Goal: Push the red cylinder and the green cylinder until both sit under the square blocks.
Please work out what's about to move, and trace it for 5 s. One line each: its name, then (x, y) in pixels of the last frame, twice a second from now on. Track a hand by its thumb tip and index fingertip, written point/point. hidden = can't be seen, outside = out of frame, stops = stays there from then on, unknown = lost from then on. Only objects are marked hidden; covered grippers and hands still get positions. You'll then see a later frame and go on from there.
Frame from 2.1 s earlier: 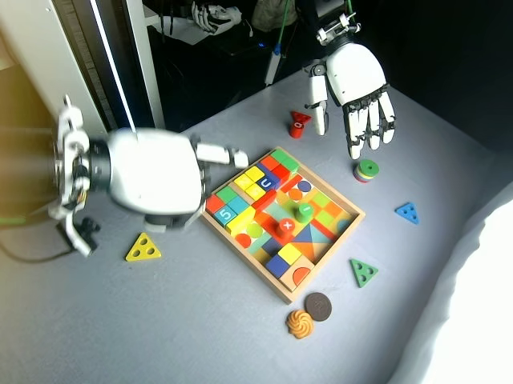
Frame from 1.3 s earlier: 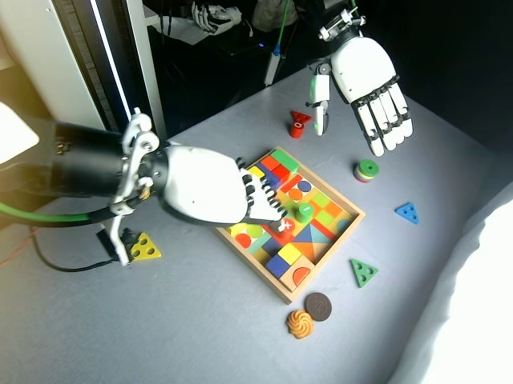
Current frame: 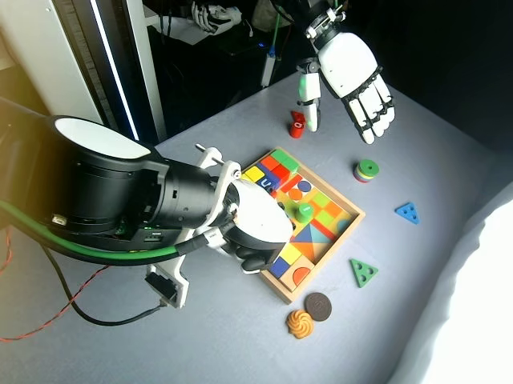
left robot hand: (261, 222)/(286, 219) (273, 226)/(297, 219) (274, 228)/(298, 223) (271, 229)/(295, 225) (270, 229)/(294, 225) (269, 229)/(293, 225) (270, 226)/(294, 222) (269, 224)/(294, 219) (260, 230)/(286, 220) (252, 235)/(279, 222) (268, 222)/(294, 217)

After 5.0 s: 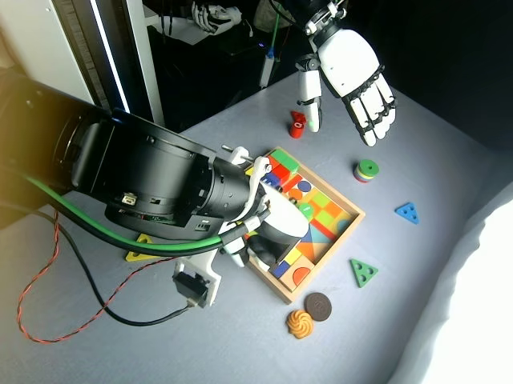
red cylinder with white cross: hidden hidden hidden hidden (253, 231) (245, 234) hidden hidden hidden (243, 237) (243, 237)
left robot hand: (268, 222)/(294, 217) (265, 227)/(292, 222) (257, 231)/(284, 224) (240, 235)/(270, 225) (220, 234)/(252, 226) (212, 237)/(247, 227) (220, 229)/(251, 220) (227, 221)/(255, 212) (261, 203)/(288, 194) (286, 207)/(310, 197) (291, 214)/(314, 205)

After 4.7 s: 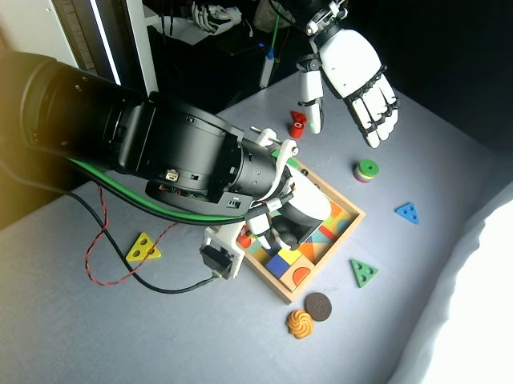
green cylinder with white dash: hidden hidden hidden hidden hidden (278, 218) (268, 221) (258, 225) (254, 226) hidden hidden
left robot hand: (292, 213)/(315, 202) (291, 214)/(314, 206) (290, 216)/(312, 209) (286, 218)/(309, 210) (275, 222)/(301, 212) (257, 225)/(285, 215) (239, 227)/(268, 218) (226, 229)/(257, 220) (222, 227)/(253, 217) (235, 210)/(265, 197) (238, 198)/(284, 186)

